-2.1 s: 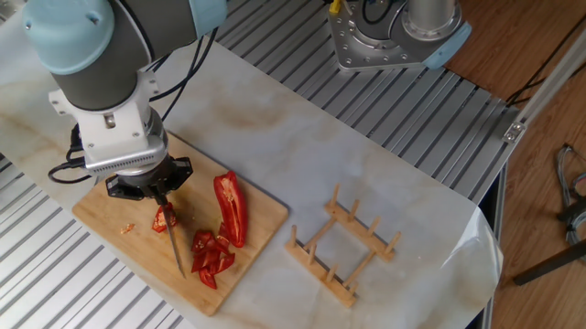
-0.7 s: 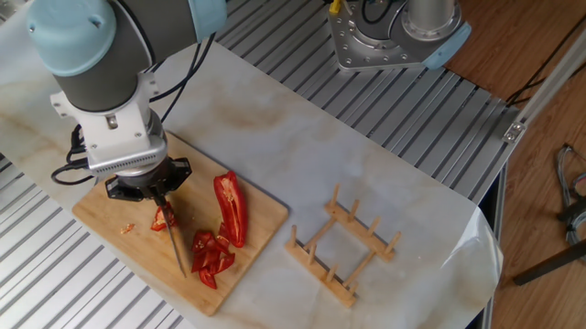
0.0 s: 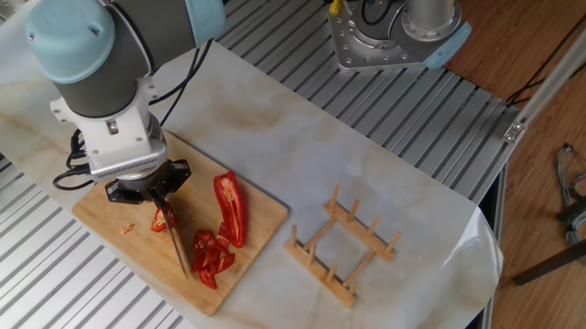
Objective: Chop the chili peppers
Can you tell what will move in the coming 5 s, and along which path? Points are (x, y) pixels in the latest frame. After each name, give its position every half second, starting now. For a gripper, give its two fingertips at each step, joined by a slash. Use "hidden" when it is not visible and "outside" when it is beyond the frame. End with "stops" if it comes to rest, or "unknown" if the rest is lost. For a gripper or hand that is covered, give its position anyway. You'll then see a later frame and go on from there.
steel cleaver: (167, 216) (167, 216) (168, 217) (168, 217) (169, 218) (169, 219) (168, 221) (168, 223) (169, 226) stops
small red pepper chunk: (162, 219) (162, 220) (162, 221) (162, 221) (162, 221) (161, 221) (158, 223) (158, 224) (159, 230) stops
gripper: (163, 202)/(163, 203) (162, 202)/(162, 203) (163, 204)/(162, 204) (166, 206)/(166, 206) (167, 209)/(166, 209) (162, 206)/(161, 206) (164, 212)/(163, 212) (169, 218)/(168, 218) (172, 225)/(172, 225) (170, 220)/(169, 221) (170, 217)/(169, 217)

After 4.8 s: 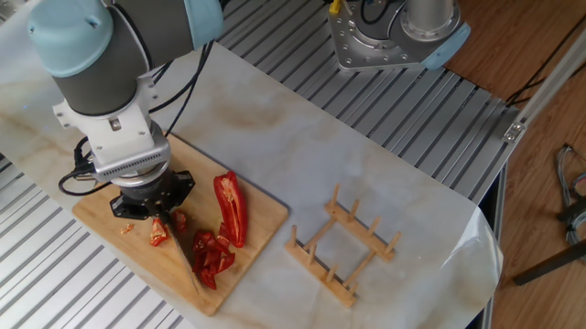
steel cleaver: (171, 228) (175, 226) (180, 223) (173, 231) (165, 242) (159, 250) (155, 250) (149, 242) (145, 230) (148, 230) (150, 234)
small red pepper chunk: (158, 232) (158, 232) (158, 231) (158, 232) (158, 232) (160, 232) (160, 230) (154, 227) (147, 221) stops
gripper: (170, 219)/(169, 219) (172, 209)/(171, 209) (181, 204)/(180, 204) (175, 216)/(174, 216) (163, 228)/(162, 228) (160, 238)/(160, 238) (156, 238)/(155, 239) (149, 229)/(148, 229) (142, 216)/(141, 216) (147, 216)/(146, 216) (146, 224)/(145, 225)

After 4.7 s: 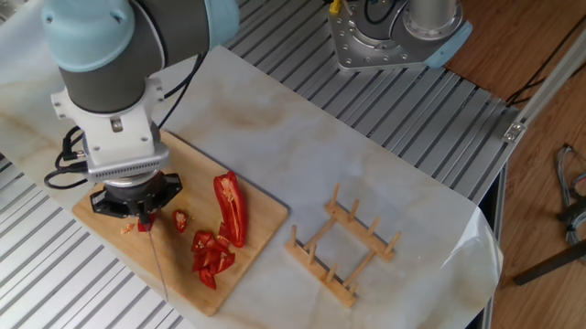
steel cleaver: (149, 231) (151, 235) (152, 240) (144, 243) (136, 248) (150, 252) (162, 253) (168, 252) (164, 252) stops
small red pepper chunk: (146, 220) (151, 224) (156, 227) (157, 227) (157, 227) (162, 228) (174, 229) stops
gripper: (148, 217)/(147, 217) (147, 225)/(146, 226) (155, 228)/(154, 228) (142, 226)/(141, 226) (137, 233)/(136, 233) (151, 237)/(150, 237) (164, 240)/(164, 240) (171, 239)/(171, 239) (164, 236)/(163, 236) (166, 238)/(165, 238) (169, 239)/(168, 239)

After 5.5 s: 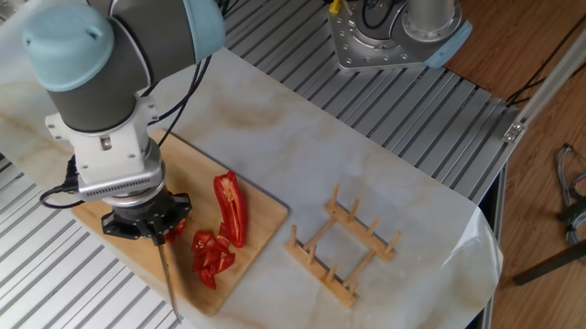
steel cleaver: (162, 253) (152, 253) (146, 253) (153, 252) (152, 257) (146, 264) (159, 265) (170, 264) (148, 271) (161, 271) (167, 268)
small red pepper chunk: (171, 231) (158, 233) (152, 233) (162, 233) (161, 238) (157, 246) (168, 246) (180, 245) (159, 252) (174, 255) (179, 250)
gripper: (162, 239)/(161, 239) (152, 240)/(151, 240) (144, 241)/(143, 241) (153, 240)/(152, 240) (162, 239)/(161, 239) (150, 250)/(150, 250) (161, 252)/(160, 252) (178, 250)/(177, 250) (155, 254)/(154, 254) (164, 261)/(163, 261) (175, 250)/(175, 250)

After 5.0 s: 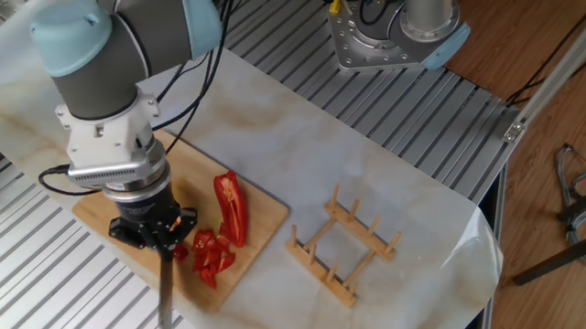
steel cleaver: (167, 268) (170, 243) (163, 251) (155, 263) (147, 241) (141, 226) (145, 233) (149, 247) (159, 251) (166, 243) (172, 232)
small red pepper chunk: (179, 250) (183, 224) (176, 232) (166, 245) (160, 223) (155, 209) (160, 216) (167, 230) (178, 234) (185, 228) (191, 218)
small seeded red pepper piece: (176, 222) (184, 208) (187, 209) (187, 205) (187, 205) (188, 205) (188, 205) (188, 205) (188, 205) (187, 202) (186, 199)
wooden cutting board: (180, 218) (188, 202) stops
long red pepper half: (232, 207) (238, 192) stops
pile of chopped red pepper: (212, 255) (219, 239) stops
gripper: (176, 249)/(175, 249) (174, 232)/(173, 232) (166, 240)/(165, 240) (160, 254)/(159, 254) (155, 220)/(154, 220) (153, 214)/(152, 214) (153, 218)/(152, 218) (157, 231)/(156, 231) (165, 241)/(164, 241) (172, 237)/(171, 237) (179, 224)/(178, 224)

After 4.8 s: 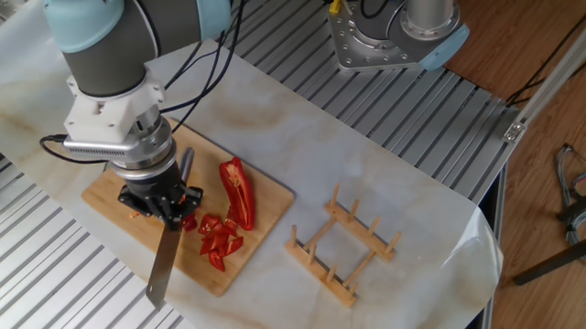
steel cleaver: (170, 235) (176, 228) (182, 219) (187, 215) (191, 213) (194, 212) (197, 211) (201, 209) (205, 207) (211, 207) (215, 207)
small red pepper chunk: (189, 221) (194, 214) (202, 204) (208, 199) (213, 196) (215, 196) (217, 196) (220, 195) (224, 194) (230, 193) (235, 193)
small seeded red pepper piece: (186, 200) (186, 196) hidden hidden hidden hidden hidden hidden (194, 186) stops
gripper: (176, 228)/(175, 228) (182, 219)/(181, 219) (188, 210)/(188, 210) (196, 205)/(196, 205) (200, 202)/(200, 202) (201, 203)/(201, 203) (205, 202)/(204, 202) (208, 198)/(207, 198) (212, 197)/(211, 197) (217, 197)/(217, 197) (225, 198)/(225, 198)

